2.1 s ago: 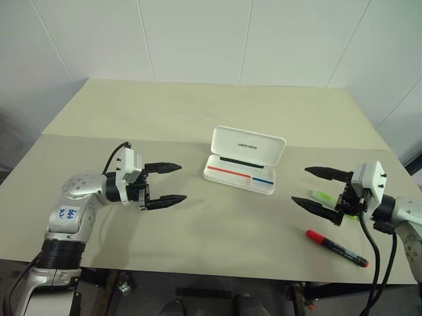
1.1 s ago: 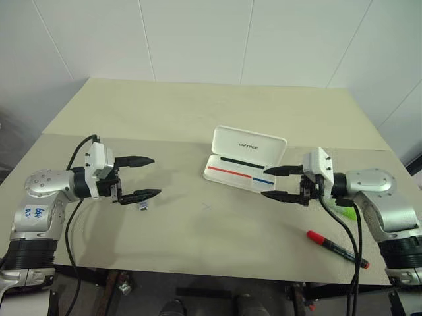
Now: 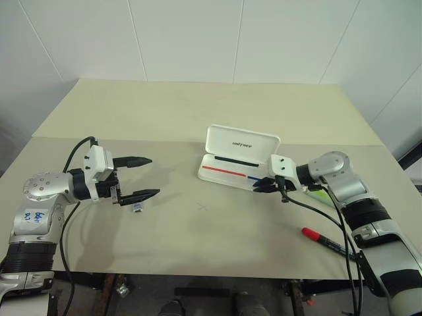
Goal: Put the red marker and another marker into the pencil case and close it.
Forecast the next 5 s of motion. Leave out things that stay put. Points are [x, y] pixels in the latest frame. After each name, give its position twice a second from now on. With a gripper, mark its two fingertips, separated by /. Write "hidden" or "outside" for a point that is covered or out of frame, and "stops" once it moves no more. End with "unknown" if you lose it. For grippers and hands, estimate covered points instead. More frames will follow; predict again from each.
white pencil case: [239, 159] [233, 161] [224, 171] [220, 188] [217, 190] [217, 191] [218, 191] [218, 192] [218, 192] [219, 192] [222, 192]
left gripper: [152, 161]/[160, 190] [154, 159]/[163, 188] [151, 162]/[161, 191] [148, 164]/[157, 193] [149, 165]/[158, 194] [153, 166]/[162, 196] [157, 167]/[165, 198] [164, 169]/[171, 201] [180, 174]/[184, 208] [189, 180]/[192, 212] [191, 179]/[194, 211]
right gripper: [253, 185]/[253, 190] [251, 187]/[252, 189] [247, 196]/[248, 199] [246, 216]/[247, 218] [241, 218]/[242, 221] [261, 204]/[259, 215] [280, 190]/[277, 209] [301, 180]/[295, 205] [326, 192]/[317, 215] [340, 219]/[331, 245] [344, 233]/[333, 256]

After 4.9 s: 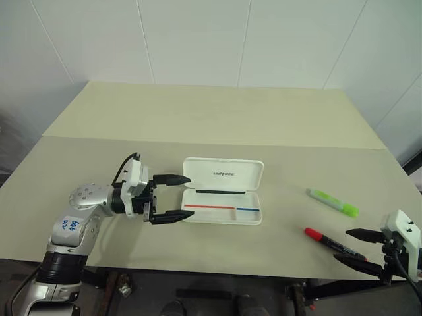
red-capped black marker: [336, 246] [336, 246] [321, 238] [286, 216] [249, 196] [222, 194] [218, 196] stops
left gripper: [191, 180]/[194, 212] [190, 175]/[193, 208] [182, 174]/[184, 207] [165, 174]/[169, 206] [146, 175]/[152, 207] [144, 178]/[150, 209] [146, 176]/[152, 207] [150, 176]/[157, 208] [155, 176]/[162, 208] [169, 177]/[174, 209] [186, 175]/[188, 209]
right gripper: [345, 232]/[333, 255] [339, 238]/[333, 256] [322, 235]/[318, 245] [287, 212]/[285, 222] [250, 192]/[249, 200] [224, 190]/[223, 199] [220, 192]/[219, 201] [228, 186]/[226, 204] [236, 181]/[233, 208] [280, 176]/[274, 202] [331, 184]/[320, 206]

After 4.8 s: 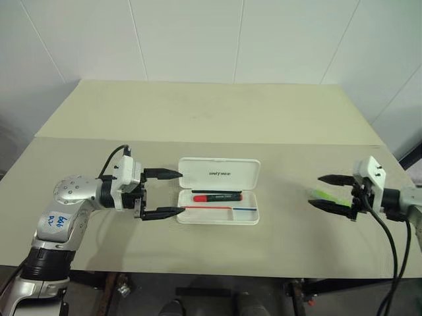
green highlighter: [331, 201] [328, 199] [326, 197] [317, 194] [309, 190] [288, 184] [249, 198] [218, 208] [206, 211] [201, 212] [201, 213]
left gripper: [183, 175]/[186, 209] [189, 174]/[190, 209] [187, 175]/[189, 209] [186, 174]/[188, 208] [185, 172]/[187, 207] [172, 173]/[174, 206] [155, 179]/[158, 211] [147, 184]/[151, 214] stops
right gripper: [317, 178]/[308, 201] [352, 194]/[339, 213] [344, 193]/[331, 211] [332, 192]/[323, 206] [320, 192]/[315, 201] [299, 183]/[296, 195] [261, 194]/[260, 208] [229, 202]/[229, 216] [215, 204]/[215, 218] [208, 205]/[209, 218] [207, 199]/[210, 219]

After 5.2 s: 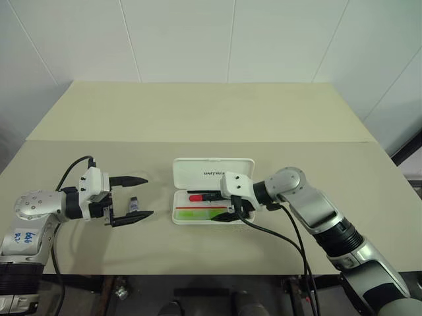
white pencil case: [214, 191] [215, 191] [216, 191] [219, 191] [221, 191] stops
red-capped black marker: [214, 197] [215, 198] [216, 198] [218, 198] [220, 198] stops
green highlighter: [200, 214] [201, 214] [202, 214] [204, 214] [206, 214] stops
small eraser in blue and white sleeve: [134, 205] [135, 205] [137, 204] [140, 203] [141, 202] [143, 202] [144, 199] [156, 195] [177, 196] [217, 199] [243, 205]
left gripper: [148, 181]/[154, 211] [149, 184]/[156, 214] [144, 185]/[157, 211] [131, 181]/[156, 195] [132, 188]/[155, 197] [132, 195]/[155, 199] [140, 197]/[148, 198] [153, 193]/[163, 196] [176, 193]/[182, 200] [216, 193]/[222, 203] [242, 199]/[247, 209]
right gripper: [207, 197]/[210, 219] [222, 193]/[223, 221] [249, 188]/[247, 219] [272, 178]/[267, 208] [271, 177]/[266, 207] [271, 177]/[265, 207] [270, 177]/[264, 208] [268, 180]/[263, 212] [284, 188]/[278, 216] [303, 197]/[293, 224] [310, 202]/[298, 229]

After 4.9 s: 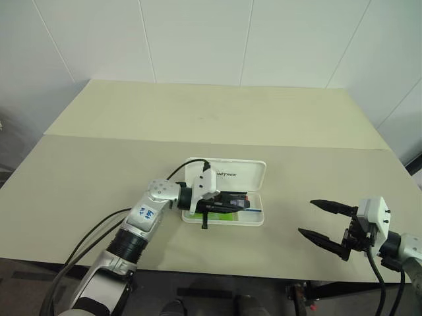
white pencil case: [224, 192] [224, 192] [224, 192] [224, 192] [224, 192] [225, 192] [224, 192] [224, 192] [224, 193] [224, 201] [224, 206]
small eraser in blue and white sleeve: [240, 204] [253, 209] [251, 212] [248, 214] stops
left gripper: [239, 198]/[245, 208] [252, 204]/[256, 213] [256, 203]/[258, 223] [260, 202]/[260, 233] [223, 191]/[226, 222] [181, 179]/[188, 206] [170, 173]/[173, 180] [169, 150]/[171, 151] [184, 153]/[185, 155] [199, 177]/[200, 179] [204, 193]/[205, 195]
right gripper: [310, 201]/[298, 228] [312, 203]/[298, 230] [308, 199]/[295, 226] [305, 196]/[291, 223] [298, 192]/[287, 220] [291, 189]/[283, 217] [289, 187]/[282, 216] [291, 184]/[283, 212] [290, 182]/[281, 210] [288, 181]/[279, 209] [288, 179]/[278, 207]

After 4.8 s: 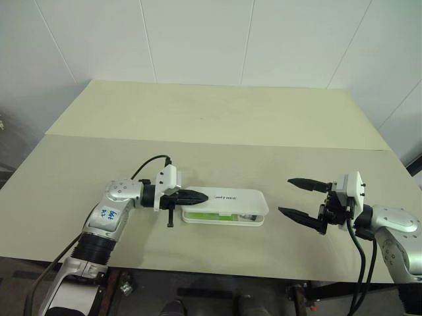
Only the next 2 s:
left gripper: [208, 197]/[208, 199] [199, 187]/[200, 190] [191, 177]/[192, 181] [168, 167]/[174, 180] [149, 158]/[161, 180]
right gripper: [288, 180]/[278, 208] [288, 178]/[278, 206] [288, 176]/[278, 203] [289, 172]/[280, 200] [293, 169]/[285, 198]

